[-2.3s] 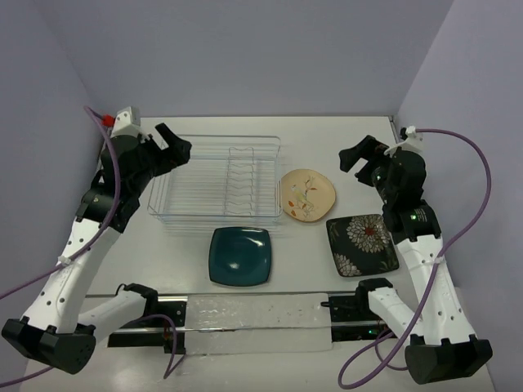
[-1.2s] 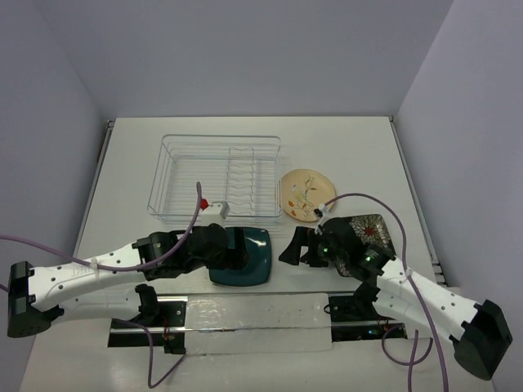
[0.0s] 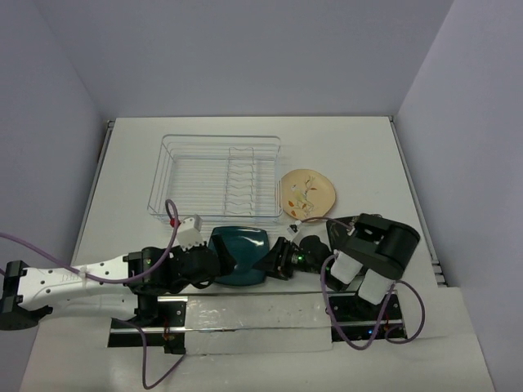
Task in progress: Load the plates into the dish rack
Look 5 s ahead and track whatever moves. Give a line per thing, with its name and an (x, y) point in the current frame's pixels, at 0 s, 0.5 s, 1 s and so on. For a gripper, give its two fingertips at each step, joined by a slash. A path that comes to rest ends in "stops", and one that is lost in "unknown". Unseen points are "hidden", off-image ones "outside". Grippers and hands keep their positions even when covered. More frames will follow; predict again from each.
teal square plate: (239, 256) (239, 255) (242, 254) (258, 223) (259, 165) (239, 143) (236, 145) (238, 153) (236, 157) (235, 156) (236, 152)
robot's left gripper: (207, 268)/(234, 261) (203, 269)/(230, 261) (205, 264)/(233, 256) (201, 251)/(229, 242) (173, 228)/(195, 213) (168, 226)/(191, 208) (165, 186)/(189, 166) (160, 170)/(184, 153) (162, 169)/(187, 153) (168, 168)/(192, 153) (173, 166)/(197, 152)
robot's right gripper: (253, 266)/(259, 271) (252, 271)/(254, 273) (258, 270)/(258, 270) (276, 231)/(276, 231) (294, 172)/(295, 171) (261, 135)/(261, 134) (260, 140)/(261, 139) (253, 146)/(253, 145) (252, 149)/(252, 148) (245, 146)/(250, 128) (245, 136)/(254, 117)

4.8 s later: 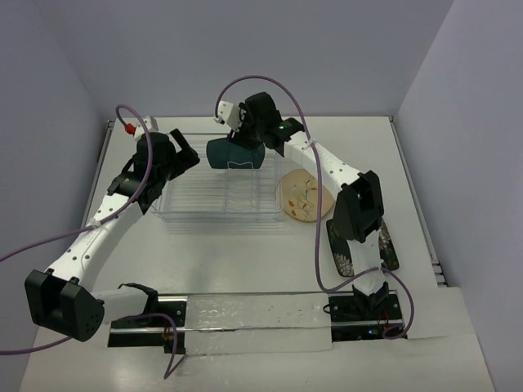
tan round plate: (307, 195) (308, 195) (308, 195) (308, 195) (308, 195) (308, 195) (308, 195) (308, 195) (306, 194) (310, 185) (326, 143)
robot's left gripper: (171, 167)/(195, 153) (175, 166)/(199, 153) (177, 165)/(201, 152) (179, 164)/(203, 152) (198, 165)/(223, 157) (199, 165)/(225, 158) (199, 165)/(225, 158) (198, 165)/(225, 158) (194, 163)/(221, 156) (188, 162)/(215, 154) (181, 163)/(208, 154)
robot's right gripper: (245, 141)/(252, 122) (244, 140)/(253, 119) (248, 159)/(255, 139) (250, 157)/(258, 133) (324, 144)/(349, 142) (334, 184)/(349, 198) (325, 188)/(337, 203) (320, 185)/(329, 199) (323, 193)/(326, 198) (329, 193)/(329, 193) (359, 130)/(360, 130)

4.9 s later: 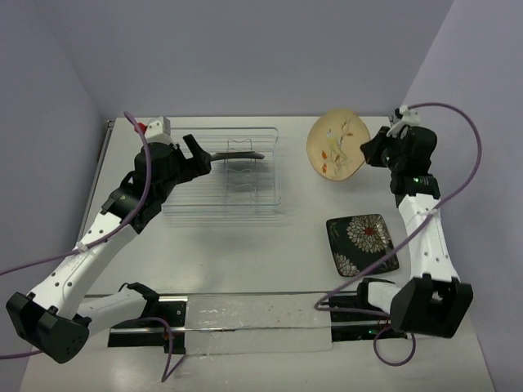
tan round plate: (338, 145) (280, 141) (240, 161) (233, 155) (227, 158) (229, 158) (227, 150) (229, 159) (230, 159) (232, 162) (234, 165)
robot's left gripper: (182, 163)/(209, 155) (172, 167)/(200, 157) (160, 176)/(186, 161) (158, 181)/(184, 166) (157, 184)/(183, 169) (155, 187)/(182, 171) (154, 190)/(181, 174) (156, 193)/(183, 178) (163, 192)/(190, 179) (168, 191)/(195, 179) (168, 189)/(195, 177)
robot's right gripper: (362, 146)/(362, 146) (299, 131)/(300, 130) (258, 145)/(258, 144) (251, 141)/(251, 140) (245, 144)/(245, 144) (248, 149)/(248, 148) (245, 145)/(245, 145) (244, 153)/(245, 152) (247, 149)/(247, 148) (246, 157)/(251, 149) (244, 169)/(257, 144)

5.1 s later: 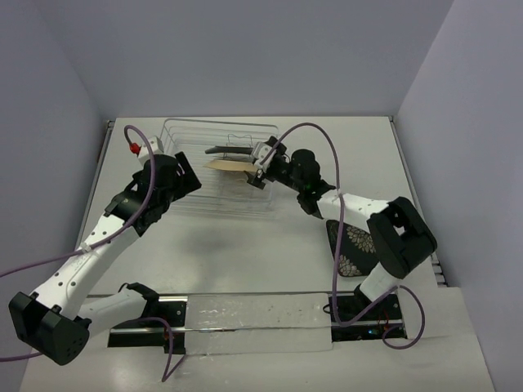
black floral square plate: (362, 245) (362, 245) (362, 245) (362, 245) (362, 245) (362, 245) (362, 245) (362, 245) (357, 242) (355, 240) (354, 238)
robot's left gripper: (168, 189)/(195, 176) (171, 179)/(198, 167) (212, 151)/(238, 148) (216, 136)/(242, 135) (219, 131)/(244, 130) (217, 118)/(243, 118) (216, 111)/(242, 110) (220, 116)/(245, 116) (299, 164)/(322, 175) (315, 205)/(333, 215) (320, 218)/(328, 222)
robot's right gripper: (244, 170)/(258, 144) (250, 168)/(265, 139) (340, 148)/(366, 157) (371, 223)/(382, 249) (381, 238)/(381, 266) (411, 237)/(405, 266) (405, 252)/(400, 281) (394, 248)/(391, 276) (388, 235)/(390, 262) (385, 232)/(389, 258) (382, 230)/(387, 256)

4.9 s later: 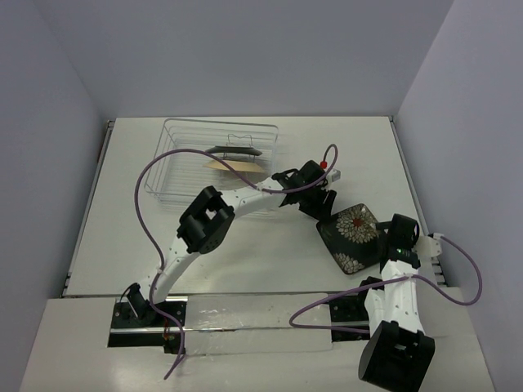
black floral square plate: (354, 238) (352, 236) (349, 233) (348, 230) (348, 224) (352, 224) (354, 221) (355, 186) (306, 162) hidden hidden
robot's left gripper: (319, 217)/(330, 222) (326, 221)/(326, 221) (322, 222)/(322, 222) (321, 221)/(321, 221) (322, 222)/(322, 222) (324, 230)/(324, 230) (325, 225)/(326, 225) (329, 144)/(346, 153) (165, 132)/(192, 121) (131, 168)/(152, 145) (123, 191)/(145, 167)
robot's right gripper: (382, 230)/(387, 257) (374, 225)/(381, 250) (371, 222)/(379, 243) (370, 220)/(378, 238) (373, 207)/(378, 219) (365, 215)/(370, 224) (370, 224)/(371, 226) (394, 171)/(396, 173) (322, 146)/(324, 144) (225, 154)/(226, 151) (213, 159)/(214, 156)

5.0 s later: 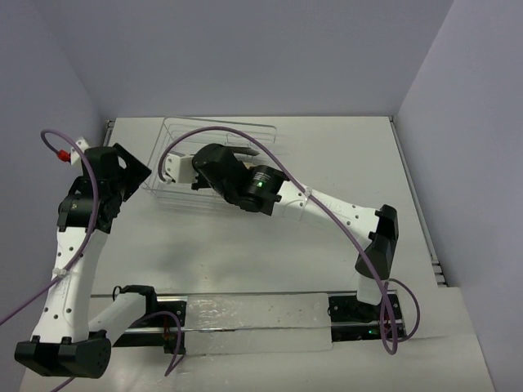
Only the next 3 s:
robot's right gripper: (213, 159)/(213, 156) (211, 167)/(211, 164) (209, 171)/(209, 169) (214, 175)/(214, 173) (215, 179)/(216, 171) (202, 192)/(208, 163) (200, 149)/(225, 126)

